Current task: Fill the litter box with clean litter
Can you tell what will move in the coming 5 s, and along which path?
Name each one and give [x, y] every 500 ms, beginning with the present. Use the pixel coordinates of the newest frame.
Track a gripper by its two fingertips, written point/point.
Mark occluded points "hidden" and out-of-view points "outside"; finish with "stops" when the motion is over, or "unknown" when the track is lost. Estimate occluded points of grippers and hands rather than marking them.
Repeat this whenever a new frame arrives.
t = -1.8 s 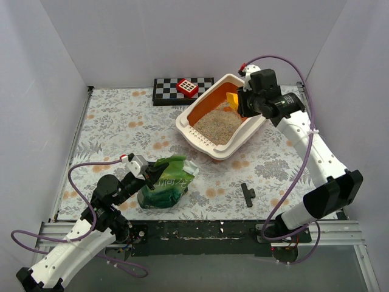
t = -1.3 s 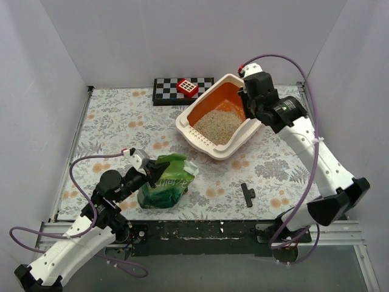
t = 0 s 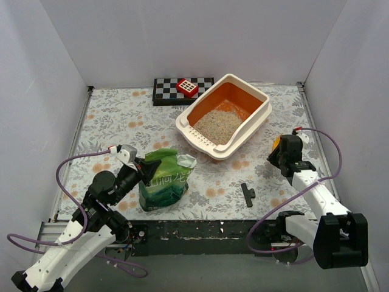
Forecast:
green litter bag: [165, 179] [168, 182] [182, 183] [207, 182] [207, 184] [207, 185] [208, 180] [206, 175] stops
robot's left gripper: [159, 158]/[160, 159] [164, 162]/[165, 163] [188, 167]/[188, 169] [197, 166]/[197, 168] [190, 171]/[191, 172] [190, 170]/[191, 172] [190, 165]/[191, 167] [189, 158]/[190, 159] [189, 158]/[189, 160] [189, 162]/[189, 163] [189, 163]/[189, 164]
robot's right gripper: [272, 156]/[276, 159] [265, 149]/[279, 155] [249, 144]/[261, 142] [239, 159]/[248, 152] [234, 169]/[239, 163] [234, 174]/[237, 169] [237, 163]/[237, 163] [240, 162]/[244, 159] [240, 176]/[248, 164] [231, 173]/[237, 158] [230, 172]/[233, 158]

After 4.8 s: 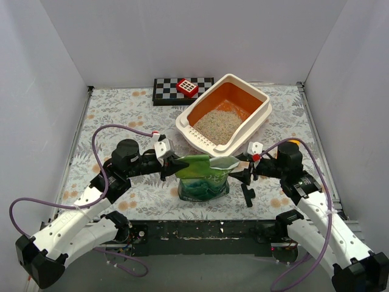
green litter bag: [205, 178] [205, 178] [204, 178] [205, 178] [206, 178] [206, 177] [205, 178] [204, 183] [204, 194] stops
robot's left gripper: [188, 163]/[189, 164] [190, 162]/[190, 164] [191, 161]/[191, 163] [191, 157]/[195, 172] [192, 167]/[195, 178] [200, 166]/[200, 167] [193, 170]/[194, 171] [190, 184]/[190, 184] [186, 202]/[186, 202] [185, 206]/[185, 206] [187, 201]/[188, 201]
robot's right gripper: [229, 173]/[233, 158] [228, 173]/[229, 162] [227, 168]/[227, 166] [229, 164]/[229, 164] [230, 166]/[230, 166] [231, 167]/[231, 167] [230, 171]/[230, 171] [229, 181]/[229, 181] [230, 201]/[230, 201] [233, 177]/[238, 176] [220, 195]/[222, 184]

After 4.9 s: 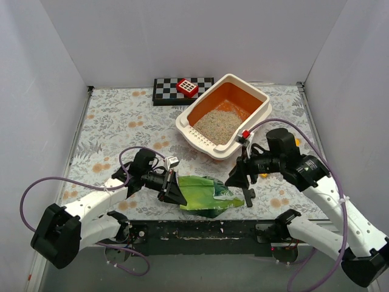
green litter bag: [207, 196] [205, 195] [205, 195] [203, 193] [203, 186] [203, 186] [204, 189] [205, 192] [194, 188] [185, 187] [186, 186]
robot's left gripper: [187, 203]/[187, 203] [187, 200]/[188, 200] [187, 201]/[188, 200] [188, 196]/[189, 196] [179, 159]/[183, 162] [187, 154]/[192, 169] [202, 165]/[206, 184] [204, 180]/[207, 190] [193, 176]/[194, 178] [185, 180]/[186, 181] [184, 181]/[184, 183]
robot's right gripper: [224, 183]/[228, 175] [211, 214]/[210, 200] [213, 208]/[213, 194] [212, 207]/[212, 201] [212, 190]/[212, 190] [213, 188]/[213, 188] [216, 189]/[216, 189] [218, 189]/[218, 189] [206, 177]/[206, 177] [198, 178]/[199, 172] [211, 175]/[210, 156]

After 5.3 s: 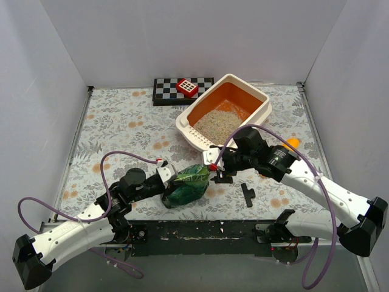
green litter bag: [186, 186] [187, 185] [188, 184] [190, 182] [189, 181] [189, 181] stops
black bag clip: [248, 195] [248, 195] [248, 195] [248, 195] [248, 195] [248, 195] [248, 195] [246, 193] [246, 187] [248, 161] [240, 136]
robot's left gripper: [184, 181]/[184, 183] [183, 181]/[184, 183] [183, 180]/[184, 182] [183, 169]/[184, 171] [181, 170]/[182, 172] [181, 171]/[181, 172] [181, 171]/[182, 172] [181, 171]/[182, 172] [181, 170]/[182, 172] [174, 149]/[184, 168] [196, 124]/[205, 139]
robot's right gripper: [210, 179]/[207, 161] [207, 186]/[204, 171] [208, 178]/[208, 178] [213, 174]/[213, 174] [226, 168]/[236, 159] [248, 183]/[259, 183] [249, 188]/[258, 190] [247, 191]/[254, 193] [248, 189]/[248, 189] [253, 161]/[253, 161] [243, 129]/[243, 129]

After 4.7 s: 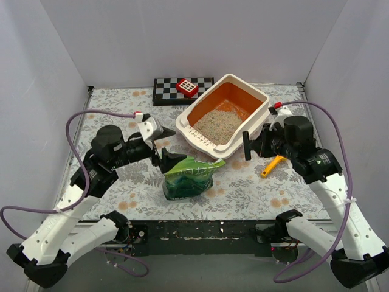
black bag clip: [249, 145] [235, 131] [224, 122] [219, 122] [216, 123] [213, 128] [211, 132] [210, 134] [210, 134] [210, 134] [217, 127]
robot's left gripper: [176, 133]/[187, 155] [206, 122]/[213, 128] [211, 114]/[213, 117] [213, 114]/[215, 115] [212, 113]/[212, 113] [210, 117]/[210, 117] [207, 120]/[207, 120] [207, 122]/[207, 122] [207, 122]/[207, 123] [207, 123]/[207, 123] [190, 135]/[194, 151]
robot's right gripper: [251, 145]/[251, 145] [238, 121]/[238, 121] [228, 121]/[228, 121] [224, 119]/[224, 119] [221, 121]/[221, 121] [222, 126]/[230, 117] [219, 131]/[224, 124] [223, 129]/[228, 120] [214, 135]/[217, 127] [211, 132]/[211, 132] [220, 125]/[220, 125]

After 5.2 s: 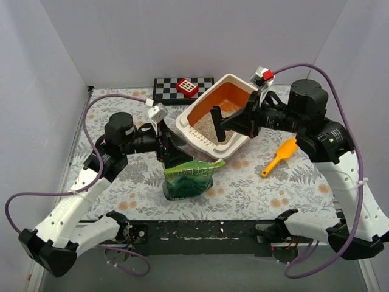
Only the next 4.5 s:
black bag clip: [220, 123] [219, 134] [216, 141] [206, 152] [197, 159] [200, 166] [204, 174] stops
robot's left gripper: [186, 142]/[193, 157] [180, 164]/[190, 173] [180, 171]/[183, 174] [180, 172]/[181, 173] [180, 172]/[181, 173] [180, 172]/[180, 173] [180, 173]/[181, 174] [180, 172]/[181, 174] [179, 171]/[180, 172] [171, 158]/[184, 172]
robot's right gripper: [222, 122]/[222, 122] [221, 132]/[221, 132] [218, 139]/[218, 139] [206, 150]/[206, 150] [197, 158]/[197, 158] [200, 164]/[200, 164] [205, 171]/[205, 171] [207, 172]/[207, 172] [212, 184]/[214, 167] [211, 162]/[220, 142]

